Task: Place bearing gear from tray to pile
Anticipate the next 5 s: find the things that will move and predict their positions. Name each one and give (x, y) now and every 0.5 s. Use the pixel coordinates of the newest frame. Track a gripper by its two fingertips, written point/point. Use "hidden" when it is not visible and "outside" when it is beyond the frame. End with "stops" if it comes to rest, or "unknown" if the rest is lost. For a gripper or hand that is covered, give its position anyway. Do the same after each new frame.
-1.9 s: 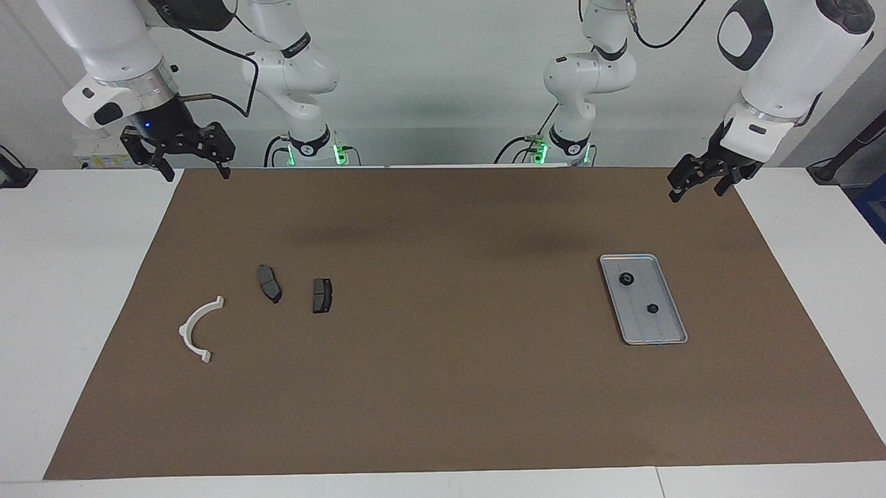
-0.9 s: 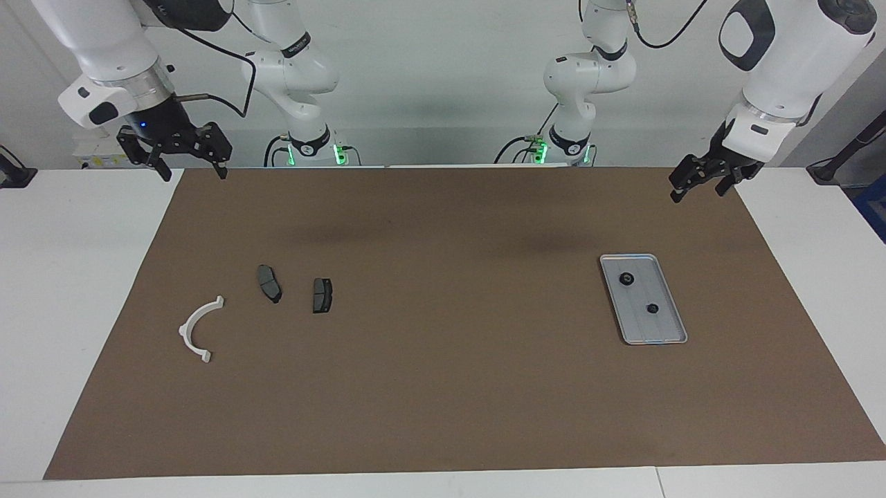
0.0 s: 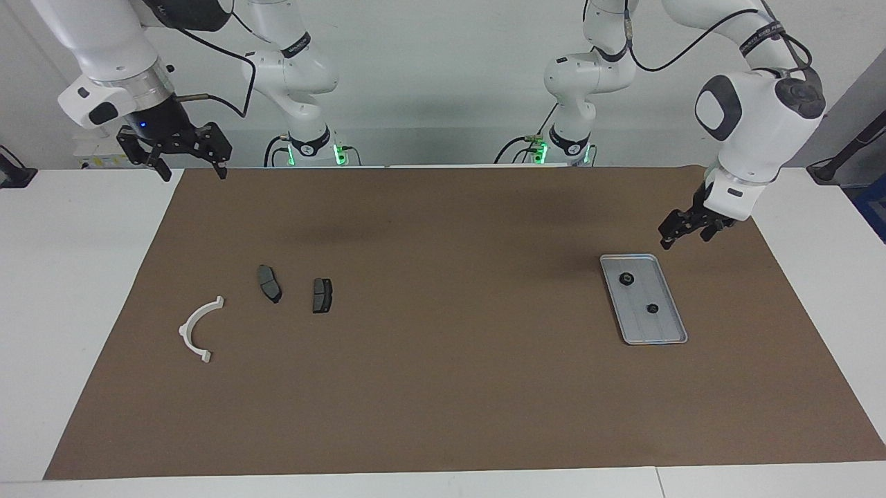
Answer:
larger black bearing gear: (626, 278) (626, 278) (626, 278) (626, 278) (626, 278) (626, 278) (626, 278) (624, 278) (615, 283) (523, 273) (447, 269)
robot's left gripper: (667, 247)/(704, 239) (645, 280)/(675, 272) (624, 284)/(654, 277) (619, 283)/(645, 276) (615, 282)/(640, 276) (613, 283)/(638, 277) (615, 283)/(635, 279) (619, 283)/(631, 280) (606, 289)/(618, 285) (523, 278)/(535, 272) (439, 272)/(450, 266)
robot's right gripper: (169, 177)/(221, 175) (170, 177)/(221, 175) (171, 184)/(222, 182) (172, 194)/(221, 193) (172, 195)/(221, 193) (166, 195)/(216, 193) (165, 194)/(214, 193) (159, 194)/(208, 192) (155, 196)/(205, 193) (148, 197)/(198, 194) (146, 200)/(196, 197)

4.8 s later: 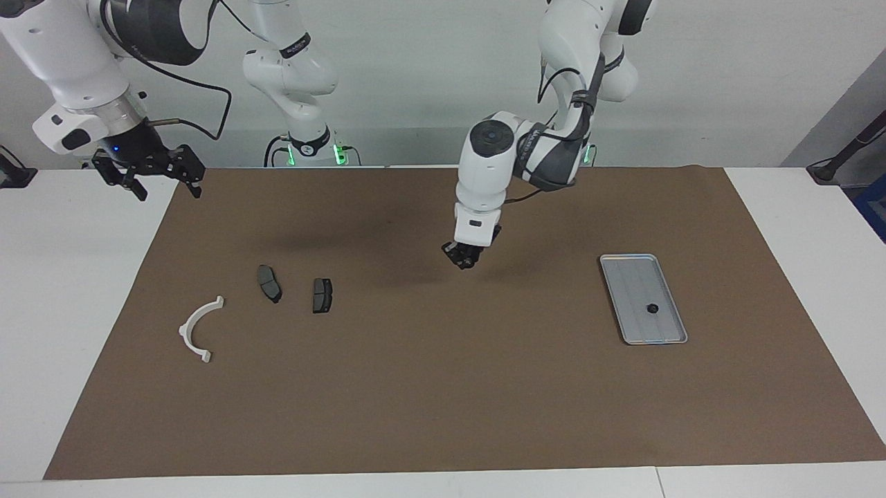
larger black bearing gear: (461, 263) (421, 281) (411, 282) (414, 285) stops
robot's left gripper: (465, 267)/(476, 261) (418, 285)/(429, 278) (412, 287)/(423, 280) (413, 289)/(423, 281) (414, 291)/(423, 283) (408, 296)/(433, 276) (444, 305)/(470, 281) (548, 323)/(577, 302) (603, 327)/(636, 311) (618, 332)/(652, 318) (641, 320)/(678, 314)
robot's right gripper: (145, 197)/(195, 194) (146, 203)/(196, 201) (153, 216)/(203, 213) (158, 223)/(207, 219) (160, 236)/(209, 232) (159, 259)/(210, 255) (189, 286)/(238, 282) (306, 301)/(350, 301) (380, 281)/(422, 281) (403, 285)/(442, 284) (404, 289)/(442, 288)

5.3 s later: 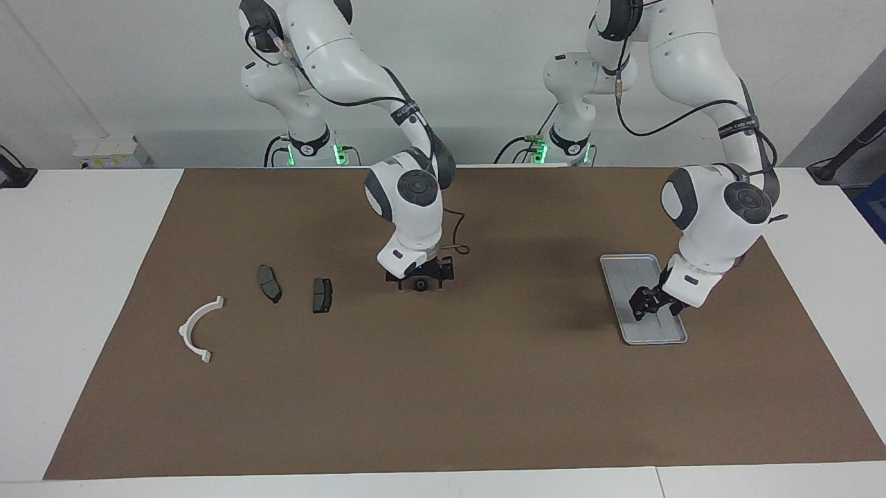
larger black bearing gear: (421, 285) (421, 285) (421, 285) (419, 287) (416, 290) (333, 308) (247, 318) (233, 328) (241, 332) stops
smaller black bearing gear: (652, 308) (652, 308) (652, 308) (652, 308) (652, 308) (652, 308) (652, 308) (651, 308) (595, 304) (511, 286) (459, 273)
robot's left gripper: (639, 318)/(673, 313) (652, 307)/(682, 302) (651, 308)/(676, 304) (646, 309)/(671, 305) (642, 309)/(664, 305) (644, 312)/(664, 308) (645, 313)/(663, 310) (649, 312)/(658, 311) (605, 309)/(613, 306) (515, 290)/(522, 285) (447, 275)/(455, 271)
robot's right gripper: (402, 288)/(439, 287) (404, 285)/(441, 284) (405, 288)/(441, 287) (410, 289)/(435, 288) (416, 291)/(429, 290) (320, 314)/(336, 312) (217, 325)/(234, 321) (228, 334)/(244, 330) (236, 336)/(251, 333) stops

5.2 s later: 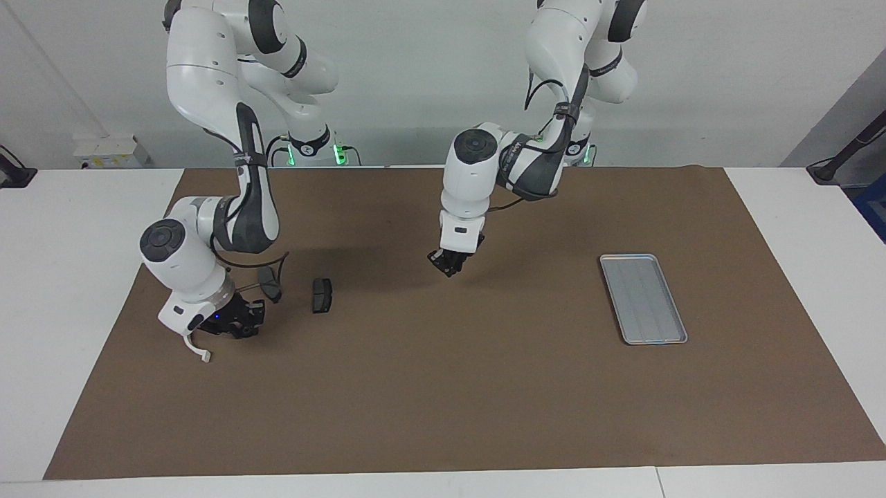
smaller black bearing gear: (444, 270) (427, 292) (427, 297) (432, 299) stops
robot's left gripper: (438, 282)/(445, 278) (428, 294)/(436, 290) (430, 301)/(438, 297) (432, 303)/(439, 299) (428, 305)/(452, 288) (496, 300)/(520, 274) (628, 251)/(656, 229) (671, 191)/(704, 176) (672, 179)/(707, 167) (672, 184)/(708, 173) (675, 188)/(713, 180)
robot's right gripper: (236, 336)/(256, 331) (222, 336)/(263, 326) (213, 329)/(257, 318) (209, 325)/(254, 316) (208, 321)/(253, 316) (211, 318)/(255, 314) (268, 312)/(310, 310) (375, 283)/(416, 281) (414, 273)/(452, 269) (417, 288)/(451, 285) (420, 296)/(454, 292)

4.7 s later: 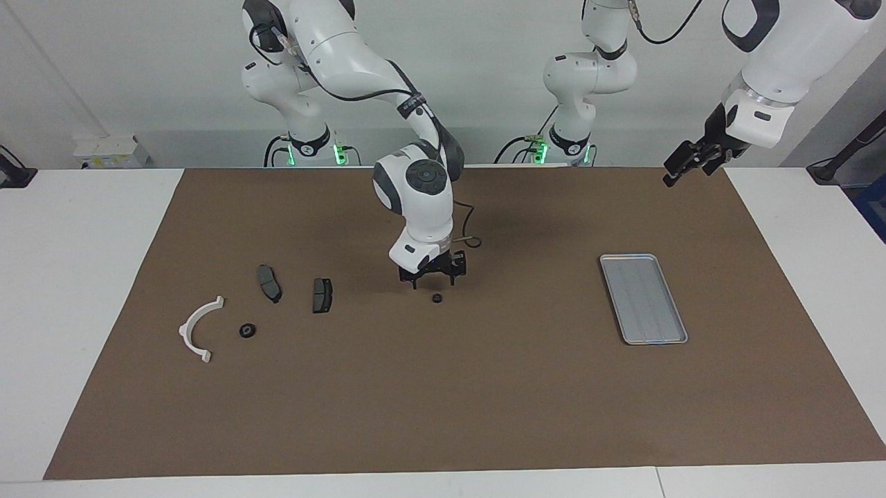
smaller black bearing gear: (438, 297) (438, 297) (438, 297) (433, 300) (348, 321) (290, 331) (273, 331) (277, 328) (279, 325) stops
robot's right gripper: (418, 291)/(452, 287) (420, 298)/(454, 295) (425, 302)/(451, 299) (433, 303)/(443, 302) (374, 323)/(384, 321) (258, 335)/(270, 333) (271, 335)/(281, 332) (272, 326)/(282, 324) (275, 326)/(285, 324) (276, 326)/(290, 323) (262, 316)/(306, 310)

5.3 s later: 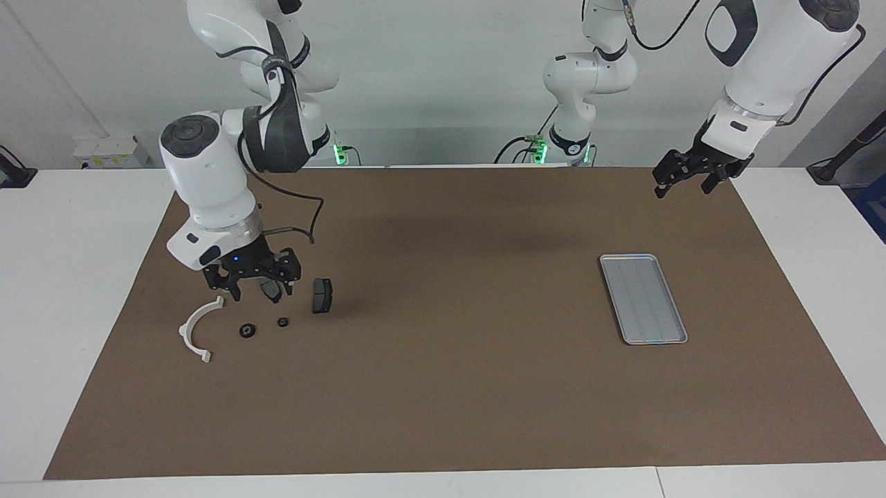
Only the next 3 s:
robot's right gripper: (240, 298)/(288, 293) (203, 232)/(256, 229) (189, 201)/(241, 201) (192, 194)/(244, 193) (181, 193)/(233, 193) (186, 192)/(238, 191) (195, 192)/(245, 190)

